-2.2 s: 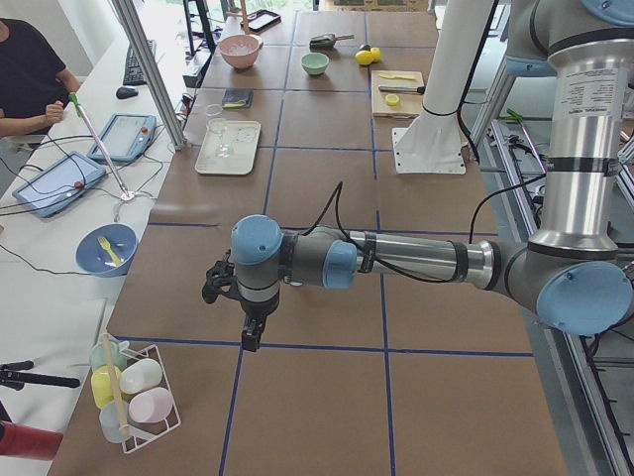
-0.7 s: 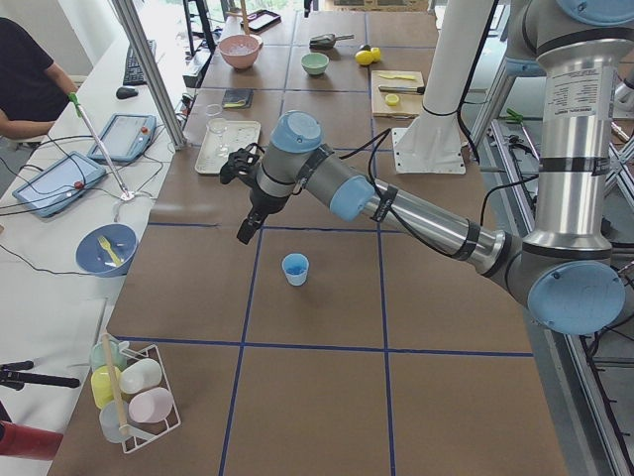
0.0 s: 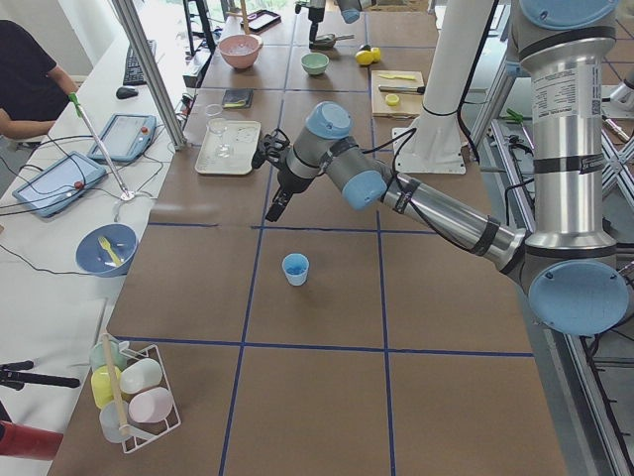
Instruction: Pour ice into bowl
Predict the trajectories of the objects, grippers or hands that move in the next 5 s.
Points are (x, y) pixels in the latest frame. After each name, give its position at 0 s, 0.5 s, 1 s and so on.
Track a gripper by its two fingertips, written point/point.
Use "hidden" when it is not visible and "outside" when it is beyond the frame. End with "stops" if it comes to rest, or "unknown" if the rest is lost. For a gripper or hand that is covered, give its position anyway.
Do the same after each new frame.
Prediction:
light blue cup: (295, 269) (295, 269) (295, 269) (295, 269) (295, 269) (295, 269) (295, 269) (295, 269) (292, 268) (290, 265) (288, 254)
green bowl: (315, 63) (315, 64) (316, 64) (314, 67) (308, 77) (301, 87) (301, 102) (303, 118) (303, 129) (303, 141) (300, 157)
robot's left gripper: (268, 219)/(281, 195) (270, 219)/(283, 194) (273, 219)/(285, 195) (296, 229)/(304, 204) (313, 251)/(319, 226) (313, 280)/(318, 254) (308, 281)/(311, 257) (294, 279)/(297, 256) (286, 279)/(288, 257) (283, 281)/(285, 263) (281, 265)/(284, 250)
robot's right gripper: (312, 48)/(314, 42) (316, 60)/(318, 53) (317, 62)/(318, 59) (317, 60)/(317, 60) (306, 56)/(306, 56) (305, 78)/(305, 78) (310, 98)/(310, 98) (308, 117)/(309, 117) (307, 129)/(308, 129) (309, 136)/(309, 135) (306, 150)/(306, 150)

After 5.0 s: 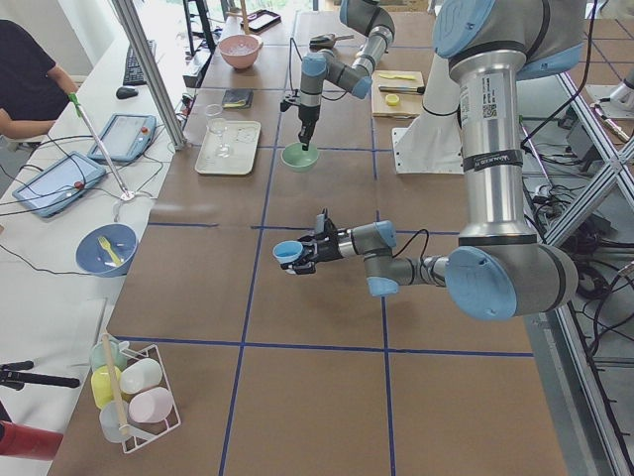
light blue cup: (288, 256) (289, 233) (290, 209) (293, 189) (298, 178) (304, 167) (305, 168) (305, 170) (310, 168) (314, 164) (316, 160)
green bowl: (300, 157) (305, 162) (310, 167) (314, 172) stops
robot's left gripper: (281, 267)/(284, 252) (282, 234)/(286, 219) (284, 215)/(291, 201) (279, 185)/(286, 175) (289, 170)/(294, 166) (295, 164)/(299, 169) (297, 161)/(299, 174) (297, 160)/(299, 175) (301, 160)/(303, 175) (307, 151)/(308, 168) (309, 148)/(309, 166)
robot's right gripper: (306, 149)/(306, 149) (316, 162)/(317, 161) (310, 161)/(315, 154) (302, 134)/(309, 127) (304, 120)/(312, 114) stops

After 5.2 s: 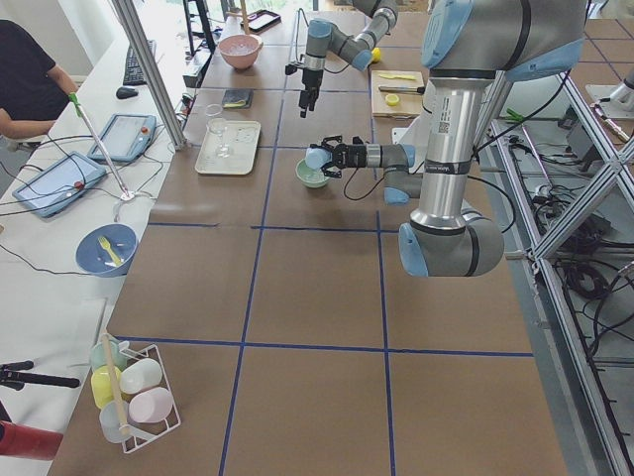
light blue cup: (317, 158) (317, 163) (317, 168) (317, 173) (318, 180) (318, 188) (318, 198) (318, 208) (316, 220) (313, 233) (311, 246)
robot's left gripper: (309, 148)/(310, 166) (309, 147)/(310, 165) (309, 151)/(311, 168) (309, 162)/(312, 178) (308, 164)/(313, 179) (309, 183)/(318, 190) (311, 198)/(321, 194) (310, 214)/(318, 204) (306, 228)/(312, 215) (306, 242)/(310, 225) (303, 259)/(305, 242)
robot's right gripper: (304, 118)/(311, 112) (304, 118)/(312, 112) (304, 118)/(312, 112) (305, 119)/(313, 113) (306, 120)/(314, 114) (306, 120)/(314, 114) (308, 121)/(315, 115) (309, 123)/(316, 116) (310, 124)/(317, 117) (312, 126)/(319, 120) (312, 134)/(320, 127)

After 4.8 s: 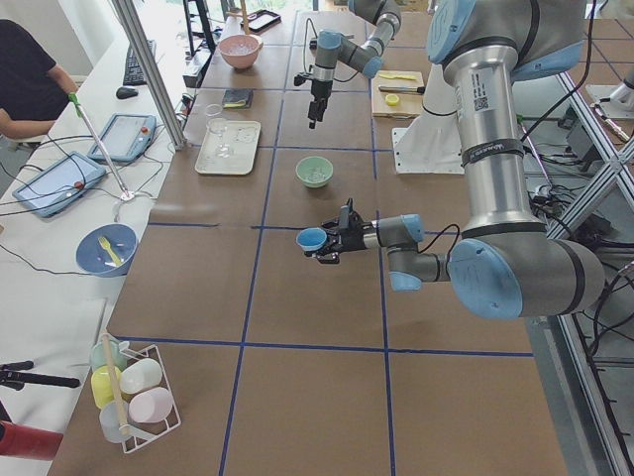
light blue cup: (312, 243) (308, 252) (307, 255) (305, 257) (303, 259) (304, 260) (304, 261) (309, 263) stops
green bowl: (314, 172) (314, 172) (314, 172) (314, 172) (314, 172) (313, 171) (311, 171) (310, 161) (310, 139) (314, 114) (315, 95)
robot's left gripper: (304, 256)/(307, 239) (301, 263)/(303, 246) (299, 265)/(301, 249) (298, 268)/(299, 252) (296, 269)/(298, 253) (295, 269)/(297, 252) (294, 268)/(297, 246) (290, 261)/(294, 239) (273, 251)/(279, 232) (242, 254)/(256, 242) (209, 253)/(230, 244)
robot's right gripper: (312, 131)/(320, 124) (314, 140)/(322, 133) (311, 155)/(319, 146) (310, 165)/(319, 155) (312, 166)/(319, 157) (316, 165)/(317, 163) (316, 163)/(316, 163) (313, 159)/(313, 158) (315, 135)/(315, 134) (318, 108)/(318, 108) (315, 88)/(315, 87)

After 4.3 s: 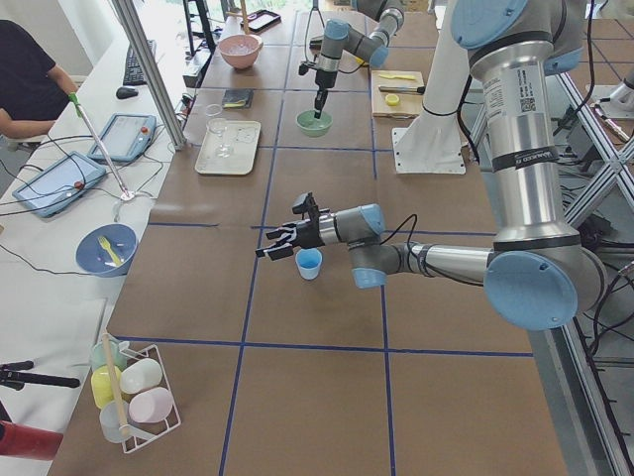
green bowl: (314, 123) (315, 103) (316, 84) (317, 72) (318, 68) (320, 64) stops
robot's left gripper: (256, 252)/(266, 237) (224, 255)/(241, 245) (188, 247)/(213, 240) (178, 253)/(207, 246) (181, 260)/(211, 252) (187, 275)/(217, 264) (199, 289)/(227, 273) (208, 299)/(235, 279) (234, 317)/(257, 289) (264, 336)/(279, 303) (269, 336)/(277, 302)
robot's right gripper: (318, 118)/(318, 118) (317, 96)/(317, 96) (315, 77)/(315, 77) (319, 64)/(319, 63) (321, 57)/(321, 57) (321, 53)/(321, 48) (322, 44)/(321, 37) (324, 18)/(321, 10) (326, 6)/outside stops

